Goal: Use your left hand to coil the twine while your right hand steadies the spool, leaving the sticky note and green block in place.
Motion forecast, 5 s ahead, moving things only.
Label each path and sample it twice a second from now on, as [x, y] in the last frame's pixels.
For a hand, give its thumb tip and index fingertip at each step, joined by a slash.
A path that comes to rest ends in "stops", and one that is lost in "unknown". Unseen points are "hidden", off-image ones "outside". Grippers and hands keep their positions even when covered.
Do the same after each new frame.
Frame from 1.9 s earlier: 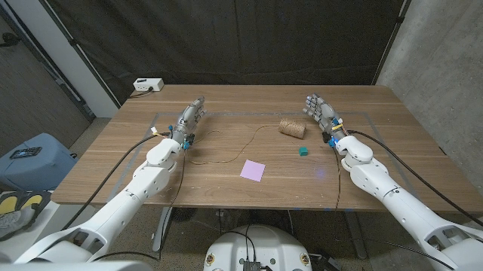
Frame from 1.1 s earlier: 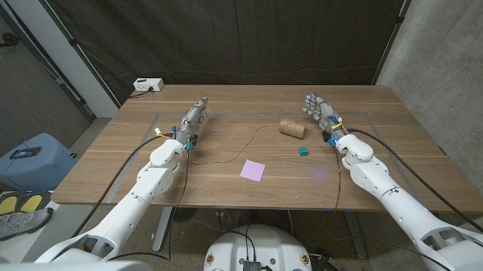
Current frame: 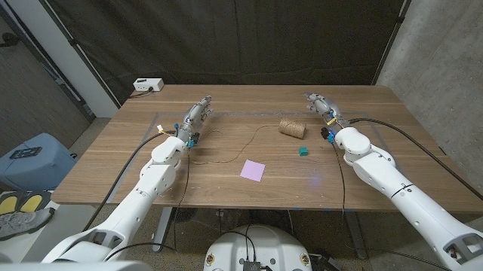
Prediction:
left robot hand: [195, 105]/[210, 96] [196, 105]/[212, 96] [196, 104]/[213, 95] [197, 103]/[213, 94] [198, 103]/[214, 93] [198, 103]/[216, 93] [198, 104]/[218, 93] [198, 104]/[219, 93] [198, 104]/[219, 92] [196, 103]/[217, 90] [195, 100]/[217, 86]
right robot hand: [305, 94]/[308, 96] [300, 95]/[307, 95] [297, 98]/[307, 94] [294, 102]/[306, 93] [292, 105]/[304, 94] [292, 108]/[303, 96] [292, 110]/[303, 99] [290, 112]/[302, 102] [288, 115]/[300, 105] [285, 117]/[299, 108] [283, 123]/[297, 111]

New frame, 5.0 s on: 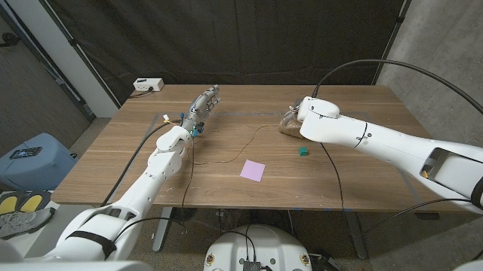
right robot hand: [283, 123]/[297, 111] [282, 128]/[297, 114] [283, 130]/[296, 116] [286, 132]/[295, 117] [289, 134]/[295, 119] [290, 135]/[295, 120] stops

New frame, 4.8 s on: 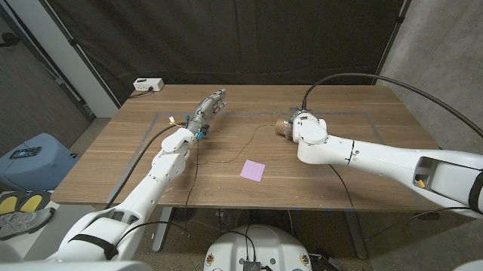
spool of brown twine: [288, 129] [288, 127] [287, 124] [286, 121] [285, 118] [285, 114] [286, 108] [285, 103] [285, 99] [282, 95] [278, 91]
left robot hand: [202, 102]/[225, 90] [204, 101]/[227, 88] [206, 99]/[229, 86] [209, 96]/[232, 84] [212, 92]/[235, 81] [217, 90]/[241, 82] [223, 90]/[247, 84] [229, 90]/[253, 87] [236, 92]/[259, 91] [241, 93]/[264, 94] [245, 94]/[267, 96]
right robot hand: [288, 139]/[292, 120] [287, 136]/[291, 118] [286, 133]/[290, 115] [285, 130]/[289, 112] [282, 126]/[288, 108] [283, 123]/[288, 105] [282, 119]/[289, 98] [284, 112]/[289, 93] [284, 108]/[288, 89] [280, 105]/[285, 84] [277, 101]/[281, 81]

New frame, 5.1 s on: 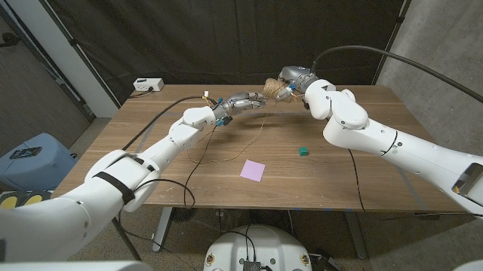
spool of brown twine: [278, 90] [274, 87] [273, 85] [273, 84] [274, 83] [277, 83] [279, 82] [282, 82] [285, 82] [288, 81] [293, 80]
left robot hand: [246, 95]/[268, 97] [251, 96]/[273, 99] [255, 98]/[275, 103] [258, 100]/[277, 106] [261, 101]/[280, 108] [264, 101]/[282, 109] [267, 102]/[284, 110] [269, 102]/[286, 111] [272, 103]/[287, 112] [274, 103]/[289, 112] [276, 102]/[288, 110]
right robot hand: [276, 100]/[280, 80] [274, 95]/[276, 75] [273, 94]/[276, 74] [272, 93]/[275, 73] [274, 93]/[277, 72] [276, 92]/[280, 72] [279, 92]/[282, 72] [281, 92]/[286, 72] [284, 92]/[289, 72] [287, 91]/[292, 72] [291, 89]/[296, 70]

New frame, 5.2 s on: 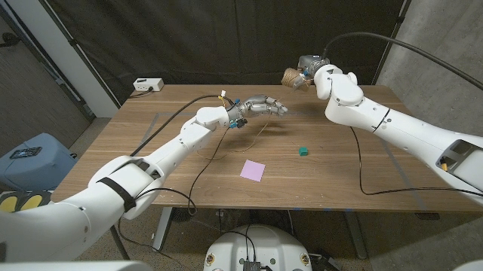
spool of brown twine: [295, 80] [300, 79] [303, 81] [307, 83] [310, 87] [310, 90] [307, 94] [305, 97] [302, 100] [300, 104] [298, 109]
left robot hand: [277, 102]/[288, 109] [278, 98]/[287, 104] [279, 94]/[288, 100] [281, 90]/[290, 96] [284, 87]/[290, 92] [286, 83]/[291, 87] [287, 78]/[291, 83] [287, 74]/[291, 78] [286, 70]/[291, 74] [286, 66]/[291, 70] [287, 64]/[291, 67]
right robot hand: [294, 89]/[298, 70] [298, 87]/[304, 69] [301, 90]/[308, 71] [304, 92]/[311, 73] [306, 95]/[313, 76] [306, 98]/[313, 79] [304, 102]/[310, 83] [300, 106]/[307, 87] [298, 109]/[304, 89] [297, 113]/[302, 93] [294, 117]/[300, 98]

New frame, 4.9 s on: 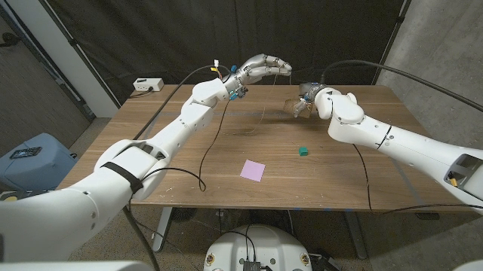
spool of brown twine: [298, 108] [295, 111] [291, 114] [289, 115] [286, 115] [284, 115] [280, 114] [277, 112] [276, 109] [275, 107] [275, 105]
left robot hand: [287, 64]/[291, 68] [287, 62]/[291, 66] [285, 60]/[290, 64] [283, 58]/[287, 61] [280, 55]/[285, 58] [279, 55]/[284, 57] [275, 54]/[281, 56] [271, 54]/[277, 56] [269, 55]/[275, 57] [268, 57]/[274, 59] [267, 59]/[273, 62]
right robot hand: [295, 117]/[300, 98] [292, 119]/[297, 101] [290, 122]/[294, 103] [287, 124]/[291, 104] [285, 125]/[289, 104] [282, 126]/[285, 104] [279, 125]/[281, 102] [277, 124]/[278, 100] [276, 121]/[278, 97] [275, 119]/[278, 95] [275, 117]/[278, 93]

